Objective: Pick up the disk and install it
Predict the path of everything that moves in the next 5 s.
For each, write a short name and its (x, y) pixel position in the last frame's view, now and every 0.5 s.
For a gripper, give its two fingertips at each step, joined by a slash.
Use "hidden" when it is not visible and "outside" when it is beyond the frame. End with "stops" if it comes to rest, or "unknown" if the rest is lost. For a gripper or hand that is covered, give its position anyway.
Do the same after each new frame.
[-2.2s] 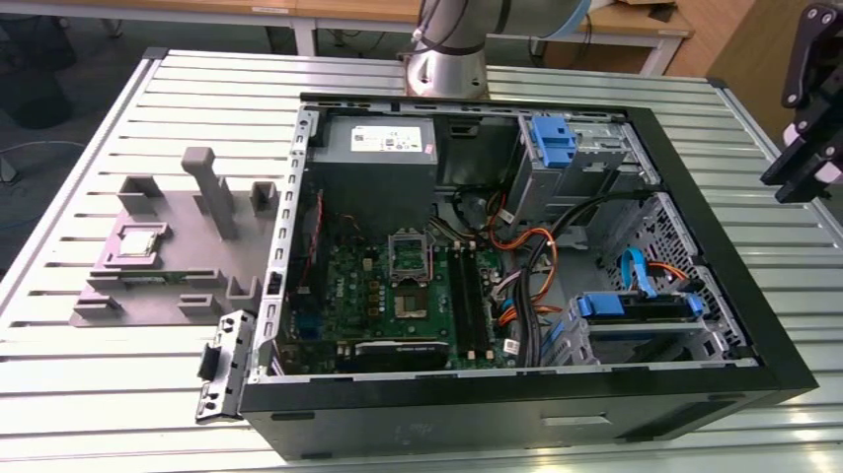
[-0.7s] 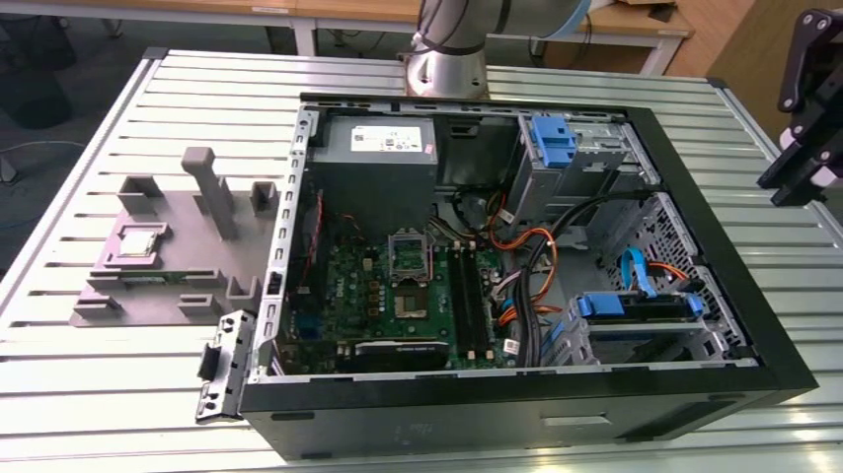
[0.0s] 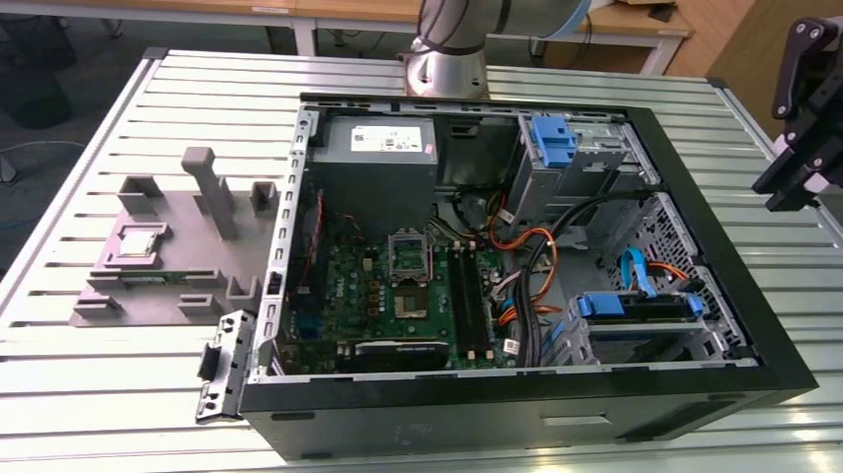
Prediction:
black two-finger gripper: (756, 189)/(769, 209) (754, 191)/(767, 211) (751, 193)/(764, 212) (747, 197)/(760, 217) (742, 201)/(755, 221) (738, 200)/(752, 220) (735, 200)/(748, 219) (728, 205)/(741, 224) (716, 219)/(729, 238) (717, 218)/(730, 236) (721, 212)/(734, 231)

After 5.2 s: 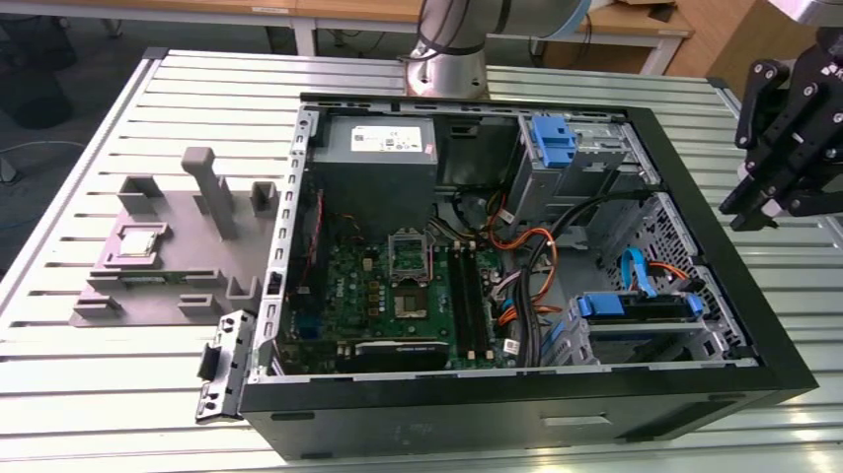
black two-finger gripper: (723, 210)/(735, 229) (720, 212)/(732, 231) (716, 216)/(728, 234) (716, 218)/(727, 237) (715, 220)/(727, 238) (714, 221)/(726, 239) (713, 222)/(725, 241) (712, 225)/(724, 243) (711, 227)/(723, 245) (710, 230)/(721, 248) (708, 235)/(720, 252)

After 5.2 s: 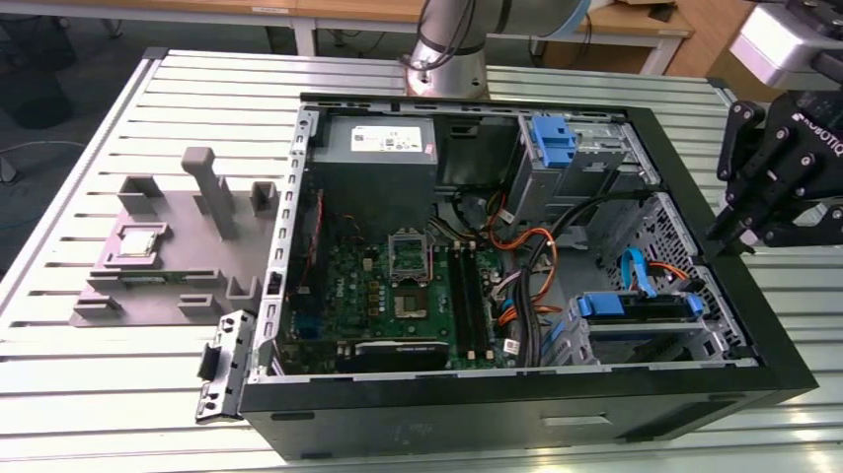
black two-finger gripper: (707, 236)/(719, 254) (705, 241)/(716, 258) (702, 245)/(713, 262) (700, 249)/(711, 266) (696, 254)/(706, 271) (692, 258)/(697, 281) (689, 262)/(686, 291) (687, 263)/(684, 291) stops

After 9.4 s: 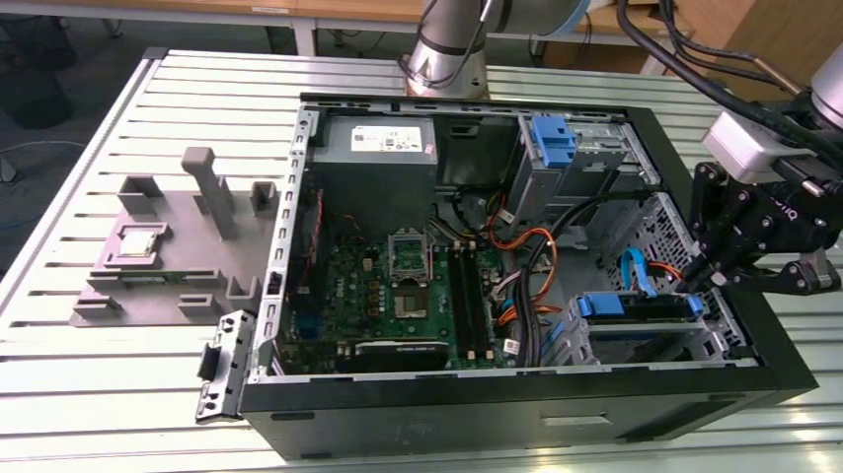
black two-finger gripper: (681, 277)/(681, 292) (678, 277)/(678, 292) (676, 277)/(674, 292) (673, 276)/(671, 293) (671, 276)/(667, 293) (670, 276)/(666, 293) (668, 276)/(664, 293) stops

